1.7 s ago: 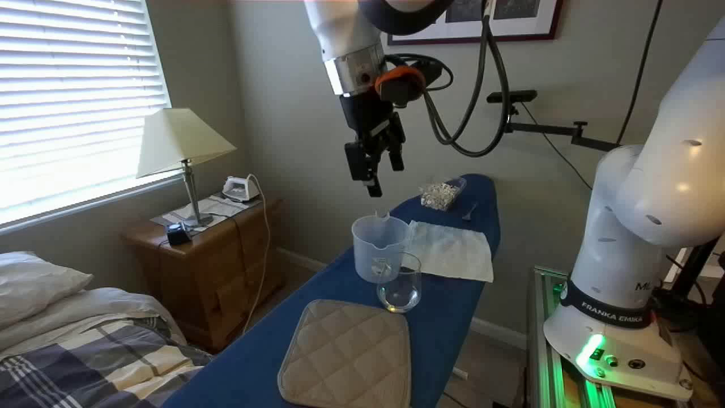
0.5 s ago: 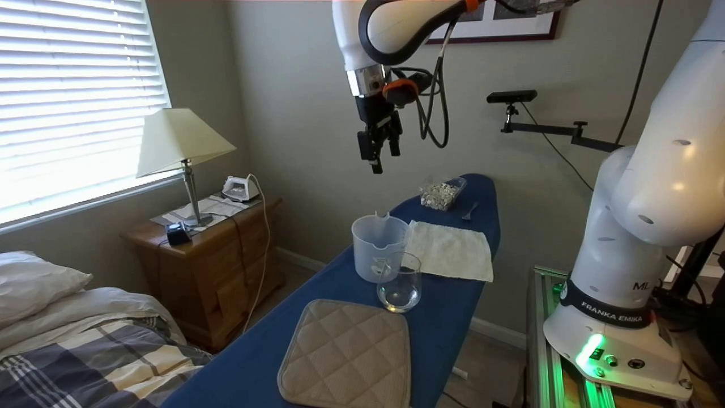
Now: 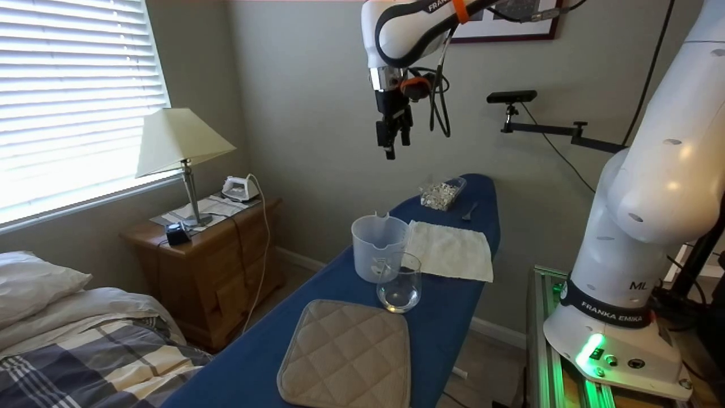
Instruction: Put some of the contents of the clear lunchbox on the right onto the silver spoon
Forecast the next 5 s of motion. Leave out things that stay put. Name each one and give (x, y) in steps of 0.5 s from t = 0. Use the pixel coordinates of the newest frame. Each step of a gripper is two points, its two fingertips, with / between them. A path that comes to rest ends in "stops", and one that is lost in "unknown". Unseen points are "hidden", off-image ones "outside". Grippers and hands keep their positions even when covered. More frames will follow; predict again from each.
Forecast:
gripper: (406, 145)/(392, 158) (404, 145)/(390, 159) (421, 143)/(405, 156) (439, 148)/(423, 159) (439, 152)/(422, 162) (447, 155)/(431, 165) (458, 164)/(445, 175) (454, 175)/(441, 185) (450, 181)/(437, 191) (446, 188)/(439, 192) (441, 190)/(441, 191)

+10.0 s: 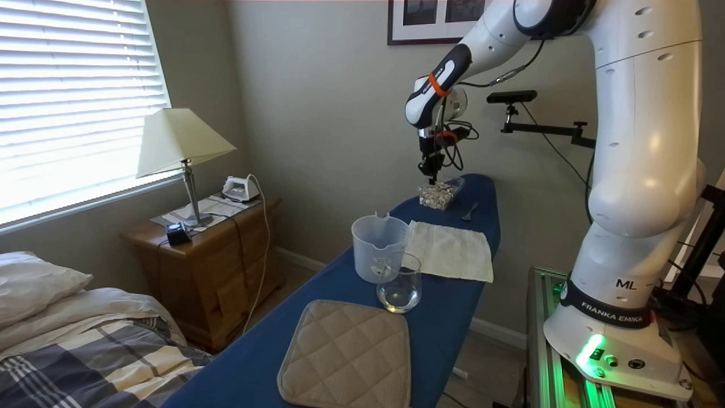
small white food piece: (437, 192) (437, 192) (437, 192) (437, 192) (437, 192) (438, 191) (438, 190) (441, 186) (449, 178) (457, 173) (465, 173)
gripper: (434, 183)/(434, 183) (435, 182)/(434, 183) (442, 177)/(440, 178) (447, 179)/(438, 185) (447, 182)/(433, 192) (444, 188)/(436, 194) (439, 190)/(436, 191) (436, 184)/(433, 185) (442, 176)/(440, 177) (461, 171)/(458, 173) (464, 172)/(461, 174)

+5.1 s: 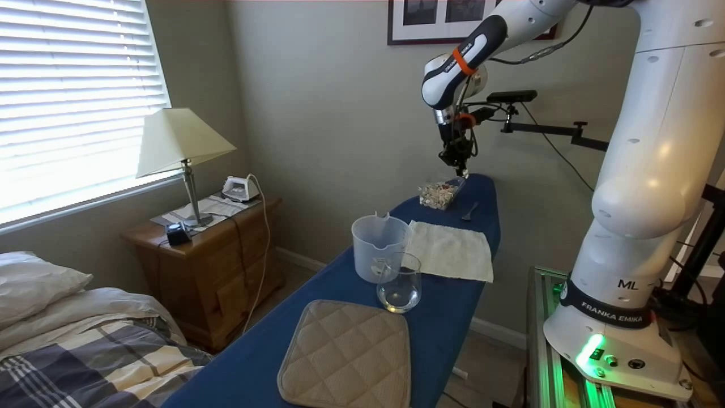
small white food piece: (466, 173) (482, 187) (483, 199) (477, 209) (470, 213) stops
gripper: (464, 173)/(461, 174) (479, 185)/(477, 187) (487, 197)/(484, 199) (477, 208)/(473, 209) (468, 211)/(465, 212) (464, 212)/(461, 213) (465, 214)/(461, 215) (465, 214)/(461, 215) (470, 212)/(456, 215) (470, 210)/(455, 214) (458, 190)/(443, 193)

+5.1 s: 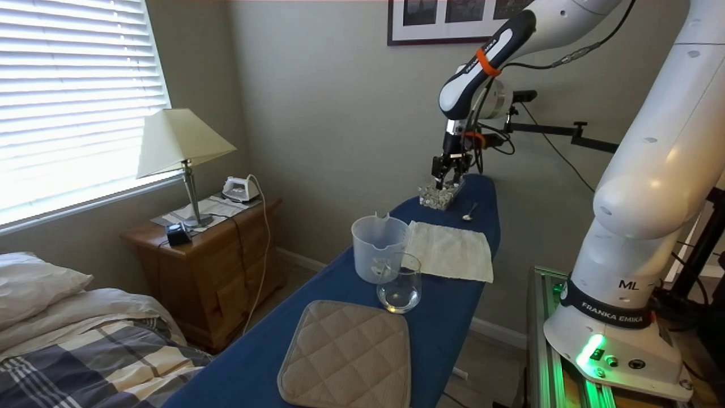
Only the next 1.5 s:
gripper: (456, 186)/(441, 189) (442, 176)/(427, 178) (439, 179)/(420, 183) (438, 175)/(419, 180)

